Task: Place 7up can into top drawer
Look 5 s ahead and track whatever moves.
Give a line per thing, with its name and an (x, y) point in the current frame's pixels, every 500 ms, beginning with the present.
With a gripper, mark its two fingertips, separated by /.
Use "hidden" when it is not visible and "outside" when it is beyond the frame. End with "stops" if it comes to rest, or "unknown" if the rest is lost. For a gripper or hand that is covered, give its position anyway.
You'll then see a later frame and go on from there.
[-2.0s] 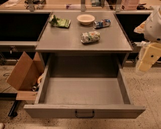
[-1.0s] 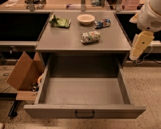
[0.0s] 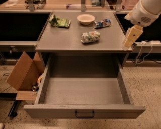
robot gripper: (125, 48)/(125, 18) (118, 54)/(116, 24) (115, 56)/(112, 26) (113, 56)/(110, 26) (108, 52)/(108, 24) (103, 49)/(104, 22) (98, 47)/(100, 22) (94, 46)/(97, 22) (92, 46)/(96, 23) (91, 45)/(94, 26) (90, 43)/(91, 32)

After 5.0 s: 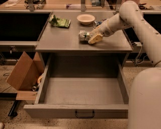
silver and green 7up can: (88, 36) (88, 36) (90, 38) (94, 44) (97, 48) (99, 51) (101, 53) (104, 58) (107, 62) (108, 68) (106, 74)
robot gripper: (90, 43)/(91, 32) (90, 42)/(91, 32) (93, 44)/(94, 33) (98, 51)/(98, 38) (101, 54)/(100, 41) (103, 57)/(102, 43) (106, 60)/(105, 45) (109, 64)/(108, 50) (112, 69)/(110, 55) (113, 74)/(112, 61) (110, 80)/(109, 68)

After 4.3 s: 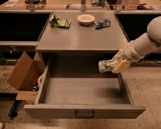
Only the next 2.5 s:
silver and green 7up can: (109, 66) (106, 72) (104, 79) (102, 83) (102, 83) (106, 83)
robot gripper: (114, 72)/(112, 59) (111, 78)/(110, 66) (108, 84)/(108, 72) (106, 89)/(106, 77) (106, 88)/(106, 77) (107, 90)/(107, 73)

